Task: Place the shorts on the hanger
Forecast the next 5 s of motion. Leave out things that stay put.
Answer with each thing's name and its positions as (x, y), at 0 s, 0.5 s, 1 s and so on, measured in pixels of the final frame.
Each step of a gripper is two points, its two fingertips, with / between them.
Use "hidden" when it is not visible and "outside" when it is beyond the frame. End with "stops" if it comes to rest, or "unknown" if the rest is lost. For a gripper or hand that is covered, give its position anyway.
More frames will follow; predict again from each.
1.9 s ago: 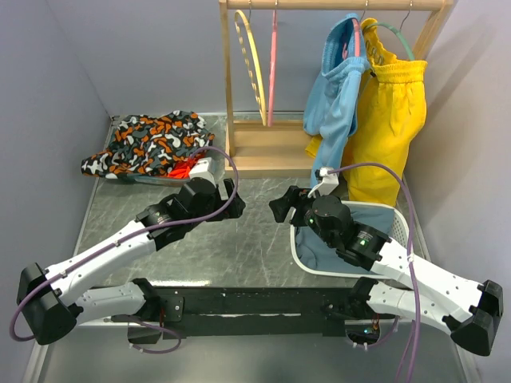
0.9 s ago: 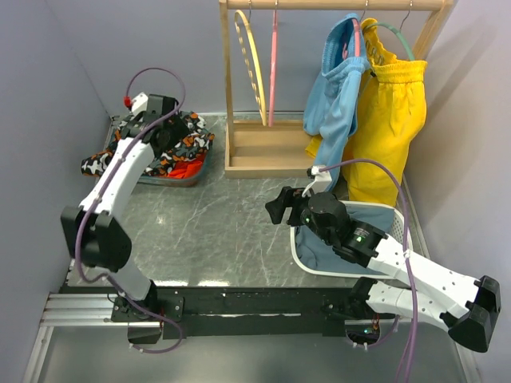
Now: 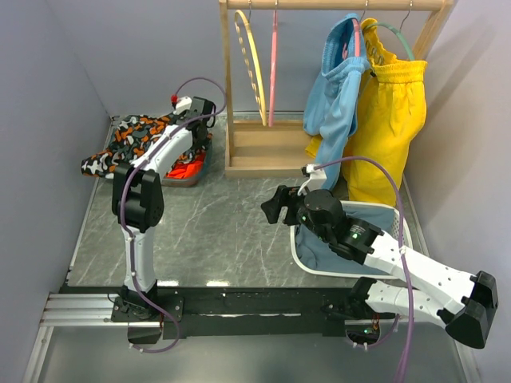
orange camouflage shorts: (152, 145) (152, 144) (128, 146) (155, 184) (165, 184) (169, 182) (170, 183) (170, 187) (170, 188) (181, 195) (201, 206)
robot's left gripper: (193, 146)/(193, 145) (167, 114)/(167, 114) (105, 77)/(105, 77) (145, 99)/(145, 99) (152, 109)/(152, 109) (159, 112)/(160, 112) (158, 114)/(159, 114) (157, 120)/(157, 120) (162, 121)/(162, 121) (164, 123)/(164, 123) (169, 154)/(171, 154)
robot's right gripper: (263, 205)/(285, 202) (258, 202)/(281, 199) (248, 190)/(271, 186) (200, 209)/(227, 200) (208, 192)/(233, 190) (204, 196)/(226, 194) (214, 192)/(228, 192) (222, 190)/(237, 189) (218, 193)/(234, 192) (217, 191)/(221, 191) (240, 175)/(240, 175)

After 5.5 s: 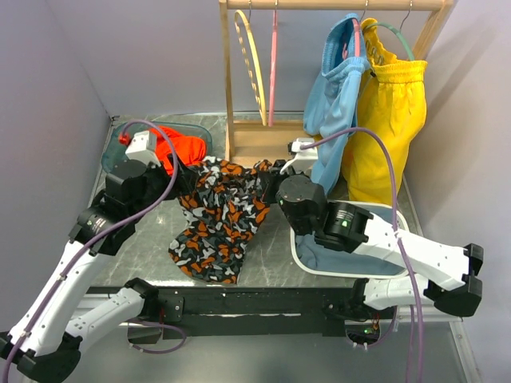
orange camouflage shorts: (220, 217) (225, 226) (224, 229) (226, 230) (225, 231) (232, 226) (241, 219) (252, 219) stops
pink hanger: (273, 65) (273, 65) (276, 64) (285, 59) (286, 54) (282, 57) (277, 63) (266, 64) stops
yellow hanger: (252, 61) (252, 61) (254, 60) (261, 58) (260, 59) (256, 61) (251, 63) (243, 63) (243, 61) (246, 58) (242, 58)
robot's left gripper: (171, 177)/(197, 173) (179, 186)/(203, 180) (206, 184)/(230, 181) (224, 179)/(246, 181) (219, 190)/(219, 190) (187, 146)/(187, 146) (200, 159)/(203, 158) (209, 204)/(224, 203) (199, 200)/(221, 196) stops
robot's right gripper: (262, 172)/(262, 172) (264, 194)/(264, 194) (264, 240)/(264, 240) (266, 245)/(266, 245) (273, 241)/(273, 241) (291, 184)/(291, 184) (304, 180)/(304, 180) (281, 219)/(290, 219) (280, 137)/(305, 144) (249, 74)/(275, 83) (250, 61)/(273, 70)

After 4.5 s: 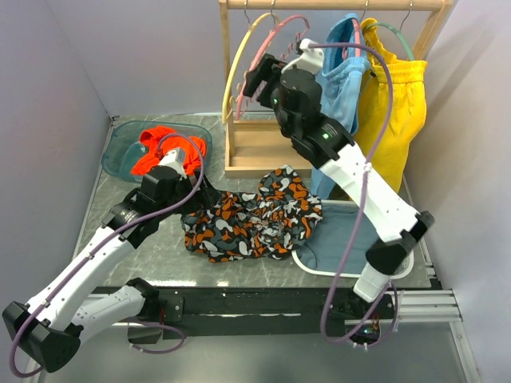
pink hanger: (267, 58) (267, 60) (275, 63) (281, 64) (281, 62) (284, 62) (286, 62) (298, 63) (314, 78) (313, 132) (289, 174)
robot's left gripper: (197, 200)/(220, 196) (196, 200)/(220, 196) (197, 200)/(220, 196) (199, 202)/(222, 198) (199, 202)/(222, 198) (199, 202)/(222, 198) (199, 202)/(222, 198) (200, 203)/(223, 199) (205, 208)/(230, 207) (218, 209)/(229, 209) (202, 241)/(202, 241)
robot's right gripper: (249, 74)/(275, 83) (250, 61)/(273, 70) (266, 85)/(278, 88) (278, 80)/(281, 81) (279, 79)/(282, 79) (284, 71)/(287, 71) (286, 66)/(289, 66) (302, 75)/(305, 75) (319, 93)/(322, 93) (324, 150)/(326, 150) (310, 192)/(312, 192)

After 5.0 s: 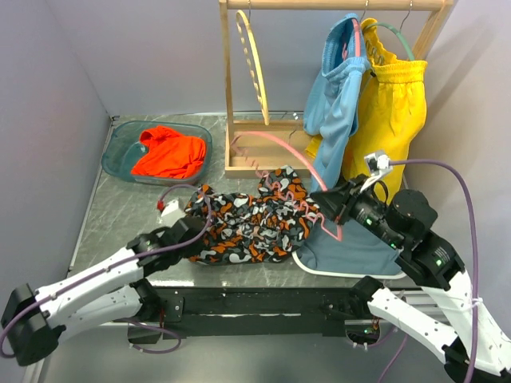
orange camouflage shorts: (252, 221) (251, 221) (251, 221) (249, 222) (251, 221) (251, 217) (251, 214) (251, 215) (239, 216) (234, 214) (234, 216)
pink hanger: (289, 174) (286, 229) (293, 236) (295, 234) (292, 229) (282, 217) (286, 208) (276, 213) (266, 214) (250, 211) (245, 214)
yellow hanger: (253, 62) (248, 64) (244, 62) (245, 60) (241, 58) (243, 58) stops
robot's left gripper: (202, 241)/(202, 241) (200, 237)/(200, 237) (197, 217)/(205, 213) (200, 213)/(213, 210) (197, 224)/(197, 224) (197, 199)/(198, 199) (211, 193)/(211, 193) (209, 191)/(209, 191) (219, 198)/(219, 199) (199, 196)/(206, 198) (180, 194)/(201, 197)
robot's right gripper: (310, 193)/(312, 192) (309, 233)/(311, 232) (314, 242)/(316, 241) (316, 240)/(318, 239) (312, 236)/(314, 235) (302, 229)/(304, 227) (304, 223)/(306, 221) (298, 230)/(299, 228) (279, 229)/(279, 226) (273, 218)/(274, 215) (260, 227)/(261, 225)

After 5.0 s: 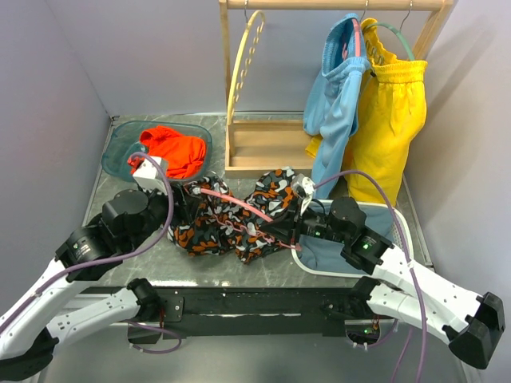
orange camouflage shorts: (234, 216) (234, 217) (232, 219) (229, 217) (228, 215) stops
pink hanger: (245, 214) (245, 215) (243, 219) (241, 201) (236, 191) (237, 192) (235, 193) (233, 191) (230, 195) (228, 198) (228, 193)
robot's left gripper: (181, 195)/(202, 199) (203, 189)/(227, 193) (216, 191)/(217, 191) (198, 181)/(199, 181) (191, 172)/(192, 172) (192, 173)/(193, 173) (189, 175)/(190, 175) (184, 174)/(185, 174) (180, 174)/(181, 174) stops
robot's right gripper: (260, 226)/(260, 224) (257, 227)/(258, 225) (252, 229)/(253, 227) (269, 205)/(283, 194) (234, 255)/(251, 241) (217, 252)/(238, 241) (233, 249)/(249, 242) (252, 232)/(252, 232) (258, 224)/(258, 224) (259, 219)/(259, 219) (267, 213)/(267, 213)

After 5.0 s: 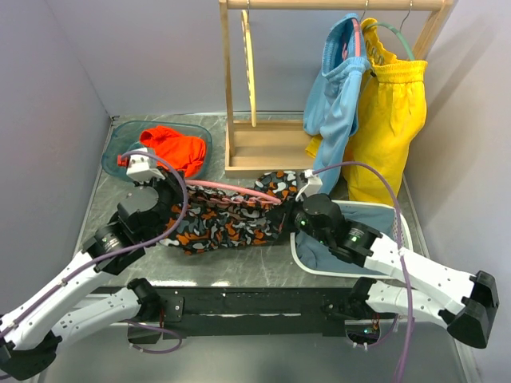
orange camouflage shorts: (227, 213) (230, 213) (228, 215) (230, 207) (233, 204) (228, 213) (230, 221) (231, 226) (233, 230) (243, 222) (255, 203)
pink hanger: (228, 192) (228, 190) (228, 190) (225, 174) (226, 164) (223, 172) (227, 188) (228, 193) (233, 196) (252, 183) (283, 160)
robot's left gripper: (179, 171)/(181, 171) (177, 170)/(178, 170) (176, 173)/(177, 172) (181, 157)/(182, 156) (189, 142)/(191, 142) (195, 146)/(196, 146) (209, 163)/(210, 164) (214, 163)/(216, 163) (213, 162)/(235, 169) (198, 161)/(231, 166) (196, 163)/(229, 166)
robot's right gripper: (268, 213)/(268, 213) (281, 203)/(281, 203) (285, 189)/(285, 189) (259, 174)/(259, 174) (245, 155)/(249, 156) (260, 190)/(280, 175) (249, 220)/(271, 196) (246, 219)/(260, 203) (259, 225)/(261, 222) (277, 220)/(280, 218) (296, 196)/(299, 196)

